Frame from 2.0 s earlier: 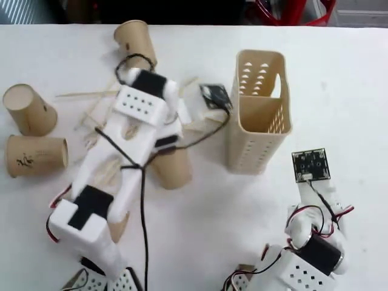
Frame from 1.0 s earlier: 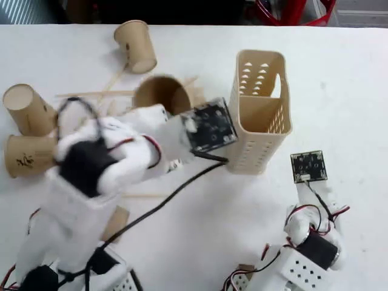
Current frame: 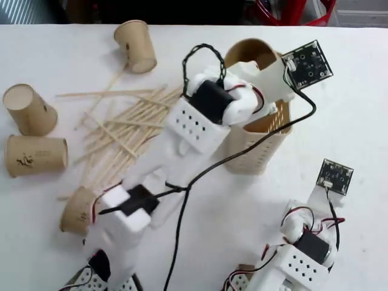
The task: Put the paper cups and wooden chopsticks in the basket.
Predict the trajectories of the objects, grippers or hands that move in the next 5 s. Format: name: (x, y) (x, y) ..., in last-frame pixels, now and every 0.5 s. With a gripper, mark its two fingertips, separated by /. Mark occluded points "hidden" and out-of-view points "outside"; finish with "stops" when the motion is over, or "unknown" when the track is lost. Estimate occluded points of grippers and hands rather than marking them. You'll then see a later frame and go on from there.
brown paper cup: (250, 68) (253, 70) (256, 72) (258, 73) (259, 73) (259, 74) (260, 79) stops
brown paper cup: (95, 215) (95, 215) (95, 215) (95, 215) (95, 215) (95, 215) (95, 215) (95, 215) (96, 215) (100, 212) (115, 203)
left gripper: (251, 74)/(257, 79) (253, 74)/(259, 79) (255, 73)/(261, 78) (257, 73)/(263, 78) (259, 72)/(266, 79) (261, 72)/(269, 80) (233, 66)/(245, 76) (98, 51)/(113, 61) (51, 164)/(62, 178) (72, 192)/(74, 209) (100, 200)/(100, 210)

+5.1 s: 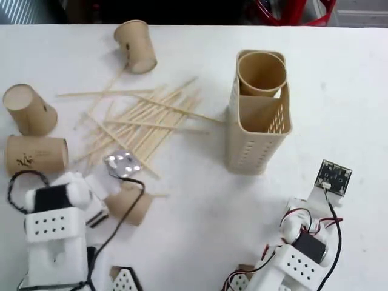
brown paper cup: (120, 201) (149, 190) (155, 184) (155, 146) (164, 87) (224, 44) (246, 50) (251, 58) (257, 62) (260, 70) (261, 72)
left gripper: (106, 198)/(107, 207) (142, 190)/(144, 198) (152, 183)/(156, 190) (150, 155)/(156, 161) (152, 109)/(159, 115) (213, 57)/(220, 63) (242, 58)/(249, 64) (249, 64)/(255, 70) (255, 69)/(261, 75) (259, 68)/(267, 78) (169, 45)/(183, 54)
right gripper: (300, 209)/(307, 212) (300, 209)/(307, 212) (300, 209)/(307, 212) (299, 205)/(307, 208) (296, 189)/(304, 190) (306, 191)/(314, 194) (312, 197)/(320, 201) stops

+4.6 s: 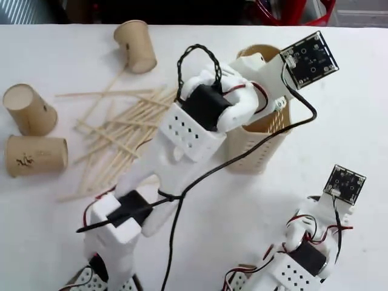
brown paper cup: (36, 156) (36, 156) (36, 156) (37, 153) (40, 145) (41, 134) (44, 102) (59, 44) (191, 47) (252, 49) (253, 48)
brown paper cup: (30, 110) (30, 110) (30, 110) (30, 110) (31, 109) (29, 105) (25, 103) stops
left gripper: (260, 68)/(269, 78) (146, 39)/(161, 48) (40, 102)/(49, 115) (9, 150)/(12, 165) (22, 146)/(26, 158) (27, 138)/(32, 146) (27, 115)/(33, 122) (29, 76)/(38, 81) (166, 67)/(172, 73) (230, 64)/(235, 71) (231, 63)/(236, 70)

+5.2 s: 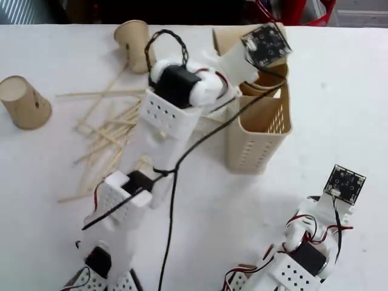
brown paper cup: (249, 47) (153, 83) (86, 121) (61, 130) (36, 138) (31, 154) (32, 161) (29, 159) (30, 149) (28, 124) (109, 59)
left gripper: (228, 62)/(233, 69) (135, 97)/(139, 103) (68, 134)/(72, 141) (44, 142)/(48, 149) (19, 150)/(24, 157) (19, 165)/(25, 173) (25, 171)/(32, 179) (25, 169)/(31, 175) (33, 156)/(39, 161) (33, 134)/(41, 138) (105, 76)/(113, 81)

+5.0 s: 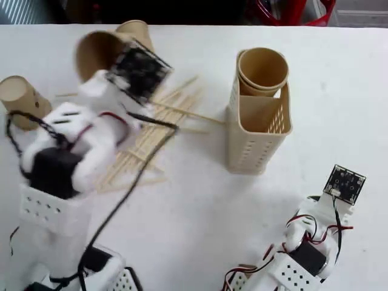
brown paper cup: (109, 59) (233, 53) (259, 62) (255, 64) (255, 56) (257, 53) (263, 53) (263, 68) stops
left gripper: (105, 76)/(113, 81) (230, 65)/(237, 72) (259, 70)/(265, 76) (258, 69)/(264, 75) (258, 59)/(264, 66) (263, 48)/(270, 63) (268, 52)/(274, 64) (273, 51)/(279, 67) (133, 34)/(147, 43) (31, 69)/(37, 76) (0, 98)/(1, 104)

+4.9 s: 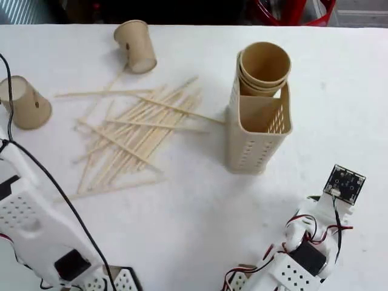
brown paper cup: (25, 103) (25, 103) (25, 103) (26, 117) (27, 131) (28, 144) (28, 144) (31, 144) (35, 139) (50, 119) (65, 99)
left gripper: (0, 97)/(0, 104) (0, 100)/(7, 103) (2, 102)/(18, 104) (6, 103)/(22, 106) (10, 105)/(25, 108) (13, 107)/(29, 110) (41, 112)/(65, 113) (37, 121)/(54, 123) (38, 122)/(50, 125) (53, 102)/(64, 105) (68, 82)/(79, 85)

